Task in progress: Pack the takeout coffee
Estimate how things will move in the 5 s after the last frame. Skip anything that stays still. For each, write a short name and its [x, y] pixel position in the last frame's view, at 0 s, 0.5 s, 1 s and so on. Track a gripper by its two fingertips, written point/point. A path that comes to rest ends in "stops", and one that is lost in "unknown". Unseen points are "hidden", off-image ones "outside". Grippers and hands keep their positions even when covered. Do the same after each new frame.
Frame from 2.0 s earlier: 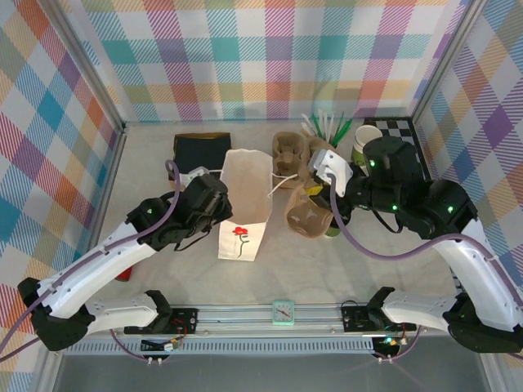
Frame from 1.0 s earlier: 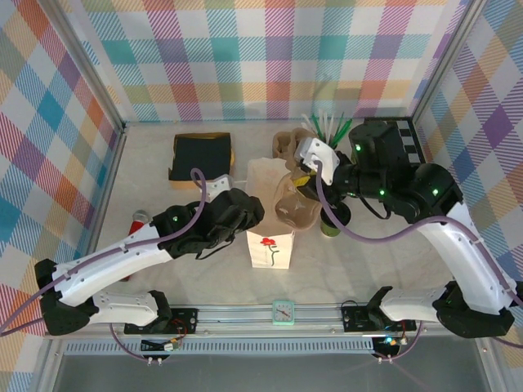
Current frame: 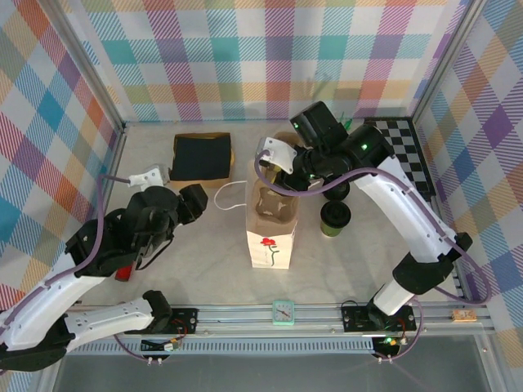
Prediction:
brown pulp cup carrier: [275, 185] [274, 189] [273, 194] [272, 197] [272, 200] [272, 204] [271, 207] [271, 208] [270, 212] [272, 216] [272, 219]
robot's left gripper: [181, 197]/[201, 189] [188, 194]/[206, 185] [205, 194]/[221, 187] [212, 196]/[222, 191] [214, 194]/[221, 190] [215, 194]/[221, 191] [215, 192]/[219, 190] [215, 191]/[217, 190] [214, 190]/[216, 190] [212, 188]/[213, 188] [208, 193]/[220, 187]
robot's right gripper: [272, 186]/[274, 176] [270, 193]/[272, 185] [268, 195]/[270, 188] [269, 198]/[271, 191] [269, 199]/[270, 194] [269, 202]/[270, 196] [268, 206]/[269, 201] [270, 208]/[270, 203] [269, 211]/[270, 205] [272, 220]/[273, 213] [271, 221]/[272, 213]

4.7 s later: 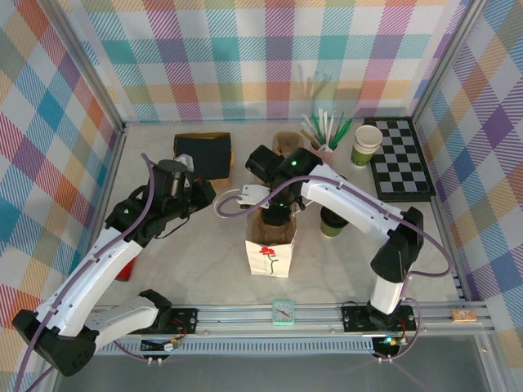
brown pulp cup carrier: [272, 218] [273, 219] [273, 220] [274, 220] [274, 220] [274, 221] [275, 226] [274, 228] [273, 231] stops
robot's left gripper: [211, 189]/[211, 189] [212, 193]/[224, 188] [219, 196]/[225, 193] [210, 195]/[223, 190] [217, 206]/[225, 203] [218, 201]/[218, 200] [216, 194]/[216, 194] [216, 192]/[217, 191] [217, 190]/[218, 190] [219, 189]/[221, 188] [215, 190]/[225, 186]
robot's right gripper: [271, 220]/[272, 213] [272, 221]/[273, 213] [273, 221]/[274, 214] [273, 222]/[274, 214] [273, 221]/[274, 214] [274, 223]/[275, 215] [276, 228]/[277, 219] [276, 230]/[277, 217] [274, 234]/[277, 211] [269, 233]/[273, 201] [268, 229]/[273, 195]

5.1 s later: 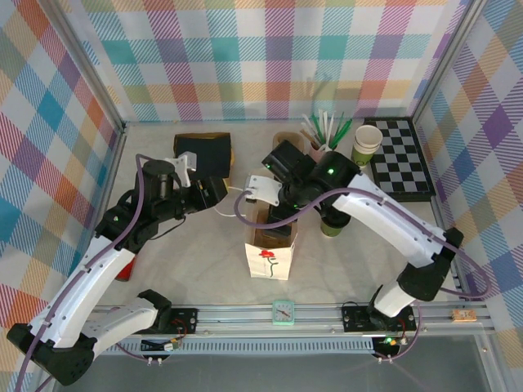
white paper bag with rose: [270, 222] [270, 222] [270, 222] [270, 222] [278, 220] [267, 214] [263, 215] [261, 219] [260, 223] [259, 229] [258, 235]
brown pulp cup carrier: [273, 233] [273, 233] [273, 233] [273, 233] [275, 231] [271, 219] [261, 212] [254, 212] [253, 214] [253, 218] [254, 221]
robot's left gripper: [214, 190]/[226, 185] [211, 188]/[228, 182] [207, 164]/[234, 162] [240, 176]/[256, 179] [251, 180]/[253, 180] [237, 170]/[237, 170] [233, 185]/[233, 185] [234, 193]/[235, 193] [237, 202]/[238, 202] [235, 213]/[235, 213] [237, 220]/[237, 220]
robot's right gripper: [268, 227]/[275, 193] [269, 218]/[280, 182] [273, 179]/[299, 151] [288, 176]/[306, 167] [296, 179]/[297, 179] [288, 169]/[288, 169] [280, 180]/[280, 179] [277, 188]/[277, 188] [278, 199]/[278, 199] [281, 209]/[281, 209] [280, 215]/[280, 215]

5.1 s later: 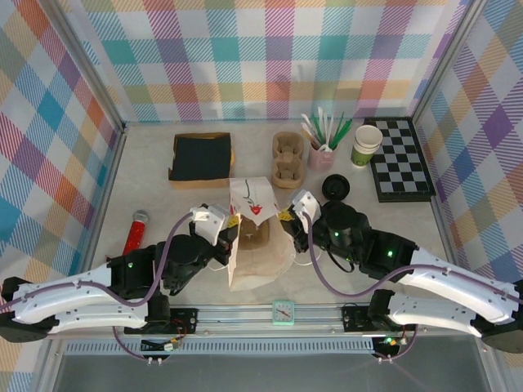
white paper bag with rose: [258, 236] [265, 239] [272, 241] [276, 235] [276, 228] [276, 223] stops
brown pulp cup carrier: [254, 222] [267, 234] [279, 245] [275, 242] [276, 237] [277, 233] stops
robot's left gripper: [237, 218]/[237, 218] [239, 193]/[239, 193] [247, 204]/[247, 204] [252, 200]/[252, 200] [248, 192]/[252, 193] [241, 171]/[251, 172] [206, 150]/[225, 149] [188, 176]/[204, 169] [186, 189]/[202, 181] stops
robot's right gripper: [280, 214]/[280, 214] [273, 200]/[273, 200] [289, 204]/[289, 204] [300, 194]/[300, 194] [298, 188]/[298, 188] [288, 177]/[302, 170] [294, 159]/[328, 145] [342, 164]/[377, 170] [328, 195]/[358, 208] [324, 202]/[353, 213] [322, 206]/[352, 216]

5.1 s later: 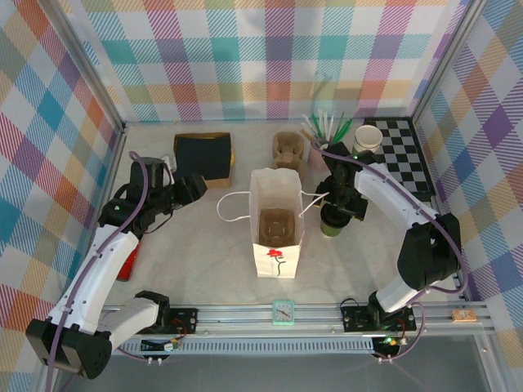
robot's right gripper: [322, 206]/[351, 216] [323, 207]/[352, 216] [322, 209]/[351, 218] [320, 210]/[349, 218] [319, 213]/[348, 221] [319, 214]/[347, 222] [319, 215]/[346, 223] stops

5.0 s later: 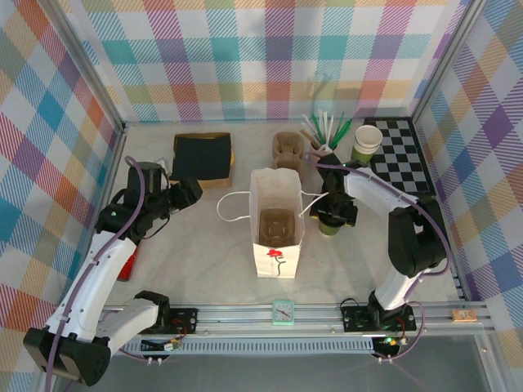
green coffee cup with black lid: [332, 218] [333, 199] [326, 184] [319, 170] [291, 181] [277, 198] [279, 207] [283, 215] [286, 217] [287, 215] [289, 214]
robot's left gripper: [180, 195]/[197, 187] [177, 190]/[194, 182] [176, 189]/[193, 182] [176, 189]/[194, 183] [183, 190]/[200, 184] [198, 185]/[215, 181] [217, 170]/[234, 168] [240, 168]/[257, 169] [256, 170]/[273, 174] [257, 172]/[269, 175] [247, 165]/[257, 167]
robot's right gripper: [319, 217]/[343, 223] [318, 198]/[344, 204] [313, 181]/[342, 183] [310, 158]/[340, 159] [275, 178]/[303, 176] [262, 197]/[291, 196] [262, 212]/[292, 209] [267, 216]/[297, 211] [270, 217]/[299, 210] [270, 217]/[299, 209] [275, 216]/[303, 206]

